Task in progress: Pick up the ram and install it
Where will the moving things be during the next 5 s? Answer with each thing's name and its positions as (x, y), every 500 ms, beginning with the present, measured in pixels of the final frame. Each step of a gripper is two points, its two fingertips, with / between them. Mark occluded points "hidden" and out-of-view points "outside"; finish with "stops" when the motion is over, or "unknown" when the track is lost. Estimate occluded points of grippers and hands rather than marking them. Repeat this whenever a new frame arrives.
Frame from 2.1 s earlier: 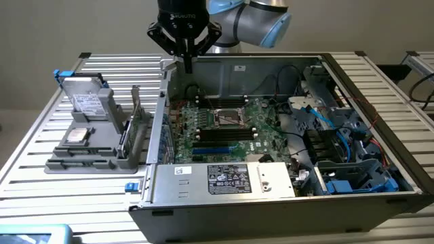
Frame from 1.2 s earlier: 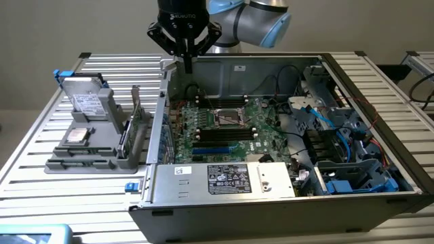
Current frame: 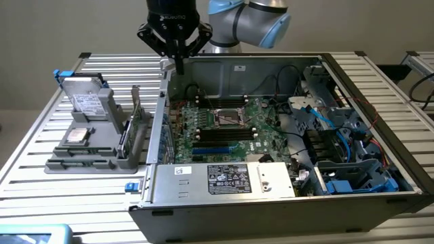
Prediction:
gripper: (180, 72)/(180, 72) (176, 74)/(175, 74) (170, 77)/(170, 77) (162, 79)/(162, 79) (151, 81)/(151, 81) (141, 83)/(141, 82) (134, 84)/(134, 84) (128, 87)/(128, 87) (124, 90)/(123, 90) (118, 93)/(118, 93) (110, 96)/(110, 96)

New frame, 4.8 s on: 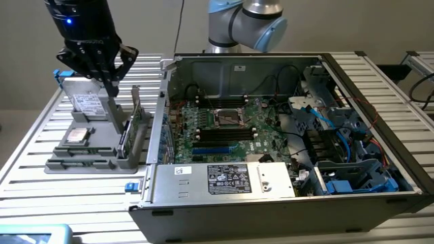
gripper: (113, 95)/(113, 95) (105, 98)/(105, 98) (97, 101)/(96, 101) (88, 105)/(87, 105) (79, 108)/(79, 108) (76, 112)/(76, 112) stops

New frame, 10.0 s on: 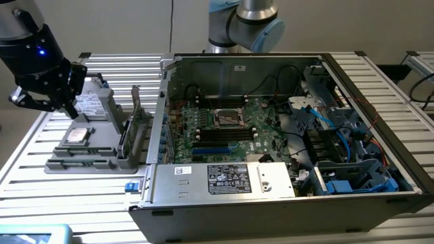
gripper: (73, 116)/(73, 117) (73, 117)/(73, 117) (73, 117)/(73, 117) (73, 117)/(73, 117) (73, 117)/(72, 118) (72, 118)/(72, 118) (72, 118)/(72, 119) (74, 118)/(74, 119) (74, 118)/(73, 119) (75, 115)/(70, 123) (73, 117)/(68, 127)

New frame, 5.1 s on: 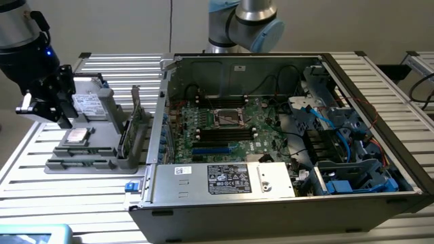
gripper: (73, 118)/(68, 128) (74, 122)/(69, 132) (75, 126)/(70, 136) (76, 132)/(70, 143) (76, 138)/(71, 148) (78, 141)/(72, 152) (80, 144)/(74, 154) (82, 145)/(77, 155) (83, 147)/(79, 157) (85, 150)/(80, 160) (86, 153)/(81, 163)

